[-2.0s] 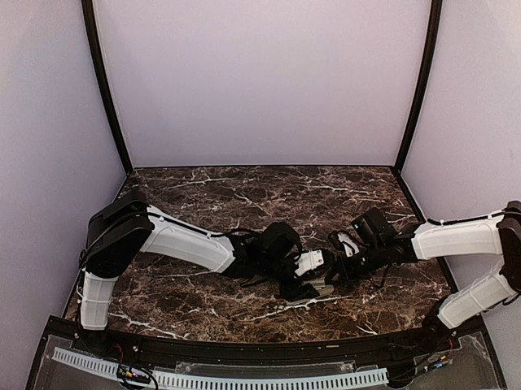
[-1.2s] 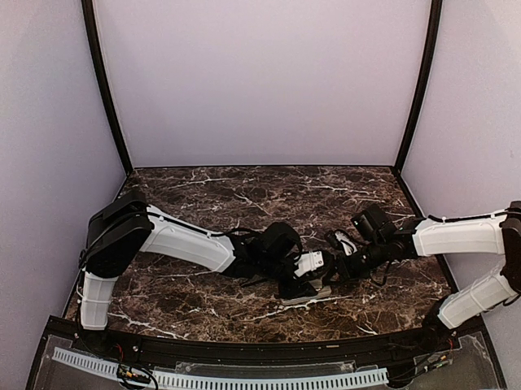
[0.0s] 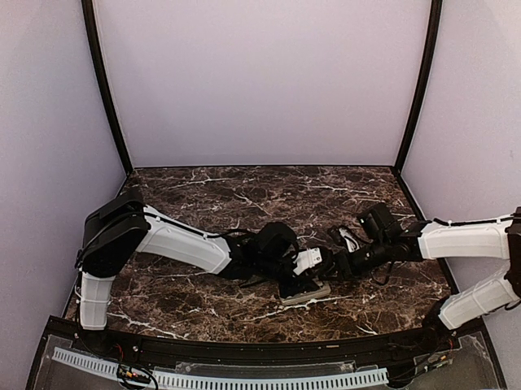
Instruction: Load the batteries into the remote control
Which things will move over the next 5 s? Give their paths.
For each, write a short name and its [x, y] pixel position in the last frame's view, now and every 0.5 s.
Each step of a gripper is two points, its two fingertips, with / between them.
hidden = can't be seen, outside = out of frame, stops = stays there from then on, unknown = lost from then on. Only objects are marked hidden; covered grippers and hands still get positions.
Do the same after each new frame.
robot's left gripper: [316, 282]/[317, 289] [316, 280]/[318, 286] [304, 274]/[309, 297] [280, 282]/[286, 306] [281, 288]/[286, 307] [284, 289]/[289, 305] [285, 290]/[290, 305] [285, 290]/[289, 305] [285, 290]/[289, 305] [286, 290]/[291, 307] [302, 282]/[308, 301]
robot's right gripper: [320, 277]/[327, 277] [317, 278]/[318, 279] [318, 276]/[319, 276] [316, 278]/[317, 278] [316, 279]/[317, 279] [315, 280]/[316, 281] [317, 283]/[318, 284] [315, 281]/[316, 282] [314, 282]/[315, 282] stops

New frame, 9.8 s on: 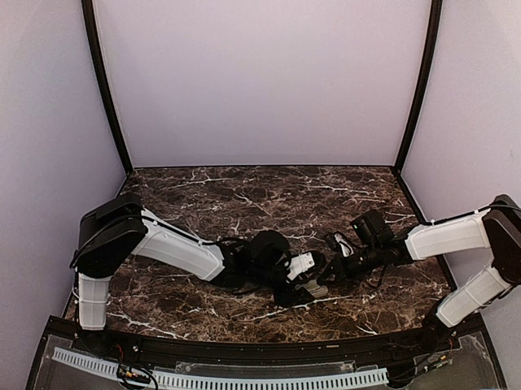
robot's left gripper: [308, 283]/[313, 301] [311, 280]/[315, 292] [309, 286]/[311, 291] stops

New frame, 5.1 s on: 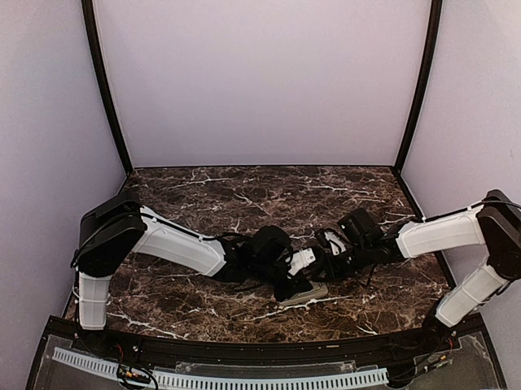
robot's right gripper: [313, 279]/[313, 279] [319, 280]/[322, 280] [321, 286]/[322, 286] [320, 287]/[320, 287] [320, 287]/[320, 287] [320, 286]/[321, 286] [321, 277]/[323, 277] [315, 280]/[316, 280] [313, 279]/[313, 279] [321, 282]/[323, 282] [320, 284]/[320, 284]

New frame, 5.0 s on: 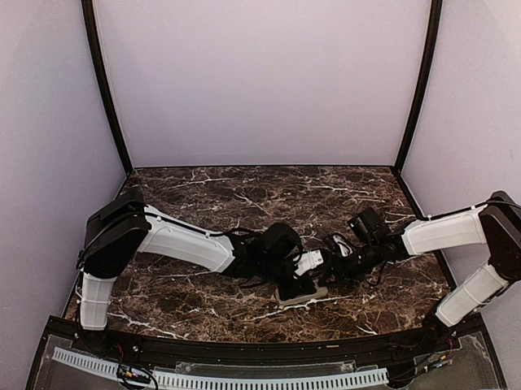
white remote control: [302, 292] [302, 292] [302, 292] [302, 292] [302, 292] [296, 291] [279, 241] [272, 210] [273, 212] [258, 230] [238, 261]
robot's left gripper: [310, 288]/[312, 292] [295, 285]/[298, 294] [257, 247]/[270, 260] [231, 236]/[250, 249] [229, 238]/[248, 251] [224, 238]/[243, 252] [230, 222]/[245, 244] [266, 204]/[275, 233] [280, 213]/[284, 227] [255, 232]/[269, 238] [231, 265]/[250, 266]
robot's right gripper: [320, 284]/[320, 284] [318, 283]/[320, 284] [297, 261]/[308, 252] [286, 307]/[283, 275] [287, 304]/[285, 286] [285, 301]/[284, 286] [276, 223]/[277, 210] [273, 199]/[271, 186] [275, 201]/[273, 188] [290, 190]/[311, 176] [303, 207]/[330, 195]

